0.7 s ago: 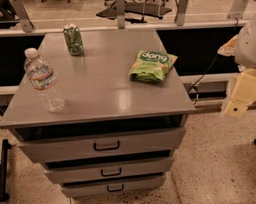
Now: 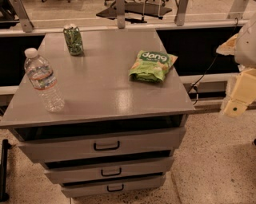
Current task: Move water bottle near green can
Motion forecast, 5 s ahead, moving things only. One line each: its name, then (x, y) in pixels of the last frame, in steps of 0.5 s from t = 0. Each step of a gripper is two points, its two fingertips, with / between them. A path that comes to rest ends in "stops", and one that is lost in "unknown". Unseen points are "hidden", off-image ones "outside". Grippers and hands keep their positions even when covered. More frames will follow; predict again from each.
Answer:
clear plastic water bottle: (45, 81) (45, 81) (45, 81) (45, 81) (45, 81) (45, 81) (45, 81) (45, 81) (43, 81) (44, 76) (56, 64)
robot gripper: (226, 118)/(217, 51) (183, 118)/(172, 54) (139, 117)/(126, 57) (116, 115)/(107, 55) (94, 113)/(87, 53) (76, 109)/(73, 51) (65, 104)/(69, 51) (51, 106)/(60, 58) (36, 102)/(48, 66) (29, 91)/(43, 68) (42, 76)/(53, 58)

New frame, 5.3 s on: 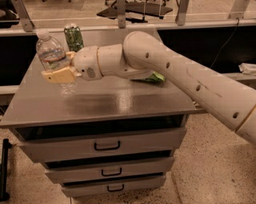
clear plastic water bottle: (56, 63) (58, 60) (69, 44) (82, 28) (92, 15) (89, 21) (87, 28) (84, 32) (83, 32) (84, 33) (84, 34)
robot gripper: (43, 75)/(53, 57) (44, 72)/(55, 55) (57, 55)/(67, 39) (71, 38)/(80, 22) (82, 24)/(90, 9) (79, 29)/(87, 15) (76, 34)/(84, 22) (74, 37)/(82, 27) (73, 37)/(81, 26) (74, 38)/(82, 27) (72, 39)/(84, 27)

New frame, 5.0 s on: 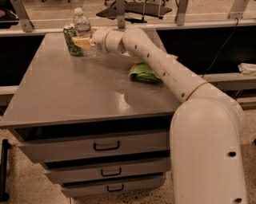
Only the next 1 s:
robot gripper: (72, 39)/(84, 27) (69, 48)/(98, 23) (72, 45)/(102, 16)

